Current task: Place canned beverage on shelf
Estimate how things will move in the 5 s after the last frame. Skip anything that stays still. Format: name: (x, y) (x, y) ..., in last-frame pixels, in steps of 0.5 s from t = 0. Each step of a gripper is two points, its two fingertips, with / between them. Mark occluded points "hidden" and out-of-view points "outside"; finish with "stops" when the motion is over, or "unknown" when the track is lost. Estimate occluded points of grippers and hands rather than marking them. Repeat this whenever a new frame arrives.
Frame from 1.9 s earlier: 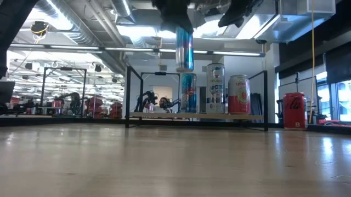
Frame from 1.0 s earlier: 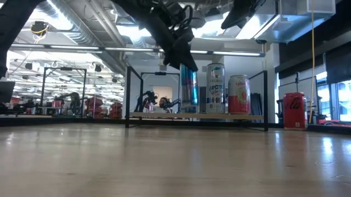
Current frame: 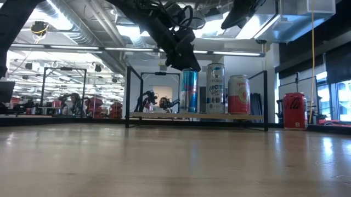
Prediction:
red Coca-Cola can: (295, 111) (295, 111) (295, 111) (295, 111) (295, 111) (295, 111) (293, 111) (291, 111) (295, 106) (298, 95) (283, 86)
robot's left gripper: (194, 74)/(200, 70) (191, 44)/(197, 38) (161, 39)/(166, 33) (142, 37)/(145, 31) (141, 37)/(141, 30) stops
robot's right gripper: (222, 27)/(222, 28) (221, 27)/(221, 28) (259, 51)/(263, 51) (270, 64)/(287, 62) (278, 83)/(297, 79) (277, 93)/(297, 87) (282, 103)/(300, 95) (282, 104)/(295, 99) (286, 98)/(298, 94) (293, 84)/(305, 82) (284, 71)/(290, 74)

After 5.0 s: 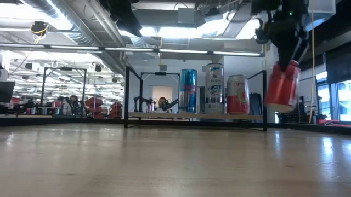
red Coca-Cola can: (283, 86) (242, 90) (228, 99) (233, 103) (234, 103) (234, 103) (234, 103) (234, 103) (234, 104) (224, 96) (186, 57)
robot's left gripper: (142, 36)/(142, 29) (145, 29)/(143, 18) (147, 20)/(145, 5) (143, 14)/outside (173, 10)/outside (213, 36)/(220, 16) (211, 49)/(223, 28) (230, 76)/(243, 59) (233, 91)/(247, 77) (227, 92)/(240, 83) (189, 37)/(199, 24)
robot's right gripper: (284, 71)/(290, 74) (238, 70)/(240, 75) (235, 85)/(230, 86) (238, 87)/(228, 87) (271, 12)/(253, 32) (308, 7)/(293, 35) (312, 9)/(295, 38) (307, 8)/(292, 36) (310, 7)/(294, 37) (307, 9)/(292, 37) (307, 9)/(292, 37)

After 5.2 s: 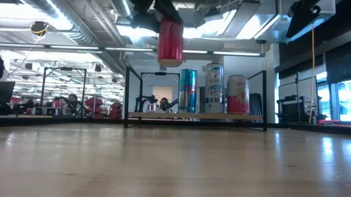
red Coca-Cola can: (171, 42) (165, 72) (166, 90) (166, 92) stops
robot's left gripper: (169, 34)/(179, 23) (163, 65)/(174, 59) (164, 83)/(174, 79) (166, 87)/(176, 83) (165, 86)/(177, 81) (166, 55)/(177, 44) (169, 6)/outside outside outside outside outside
robot's right gripper: (303, 12)/(289, 37) (297, 15)/(285, 37) (295, 16)/(284, 37) (294, 16)/(284, 37) (294, 16)/(283, 37) (292, 13)/(281, 35) (299, 6)/(282, 32) outside/(286, 18) outside outside outside

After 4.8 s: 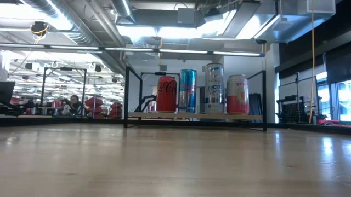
red Coca-Cola can: hidden hidden hidden (307, 23) (245, 65) (231, 96) (227, 98) stops
robot's left gripper: outside outside outside outside outside outside outside outside (196, 18)/outside (220, 70)/(237, 41) (219, 93)/(238, 74)
robot's right gripper: outside outside outside outside (259, 34)/(255, 50) (238, 73)/(237, 81) (239, 45)/(232, 61) (312, 7)/(289, 28) (331, 38)/(311, 54) (332, 56)/(312, 67) (330, 65)/(308, 71)

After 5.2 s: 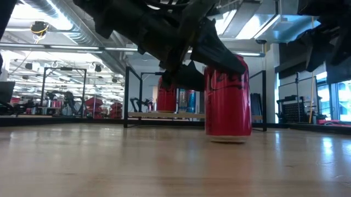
red Coca-Cola can: (228, 97) (196, 84) (170, 77) (166, 89) (167, 92) stops
robot's left gripper: (219, 92)/(236, 76) (190, 50)/(203, 33) (167, 74)/(177, 70) (166, 82)/(175, 80) (166, 85)/(176, 83) (164, 85)/(176, 84) (163, 65)/(175, 60) (169, 12)/outside outside (143, 18)/(143, 17) (114, 47)/(114, 46)
robot's right gripper: (331, 64)/(309, 71) (331, 63)/(311, 71) (312, 60)/(298, 67) (307, 60)/(296, 66) (303, 60)/(293, 66) (304, 60)/(294, 66) (305, 59)/(294, 66) (287, 43)/(280, 48) (276, 15)/(274, 18) (292, 24)/(292, 24) (294, 24)/(294, 25)

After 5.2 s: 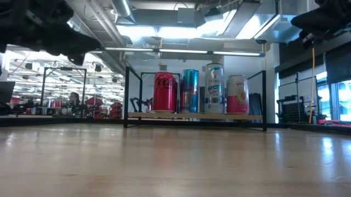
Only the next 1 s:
robot's left gripper: (100, 45)/(100, 45) (89, 36)/(88, 35) (87, 48)/(87, 47)
robot's right gripper: (293, 22)/(293, 22) (287, 34)/(287, 35) (277, 54)/(277, 54)

